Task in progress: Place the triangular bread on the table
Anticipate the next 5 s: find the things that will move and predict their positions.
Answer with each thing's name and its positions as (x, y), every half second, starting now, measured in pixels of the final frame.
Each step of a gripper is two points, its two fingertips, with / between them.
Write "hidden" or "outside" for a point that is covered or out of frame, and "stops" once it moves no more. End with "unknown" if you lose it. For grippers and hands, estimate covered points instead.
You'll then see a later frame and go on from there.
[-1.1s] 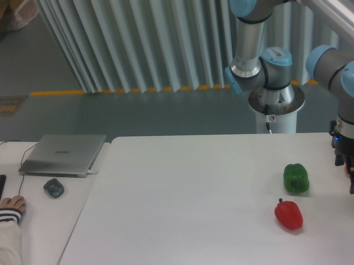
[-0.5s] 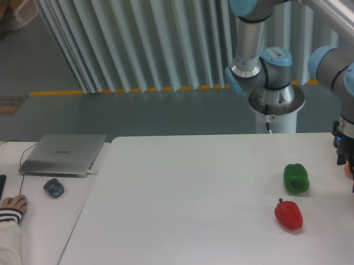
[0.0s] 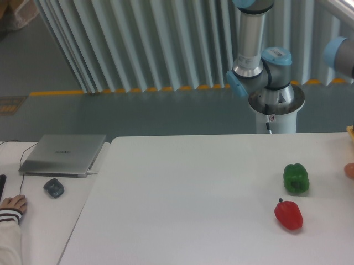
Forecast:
triangular bread: hidden hidden hidden hidden hidden hidden hidden hidden hidden (346, 177) (342, 189)
gripper: outside outside outside outside outside outside outside outside outside outside (349, 191)/(349, 191)

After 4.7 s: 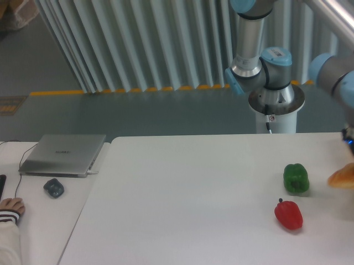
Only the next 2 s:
triangular bread: (346, 177) (339, 195) (332, 213) stops
gripper: outside (347, 192)/(347, 192) outside/(333, 179) outside/(328, 177) outside/(335, 171)

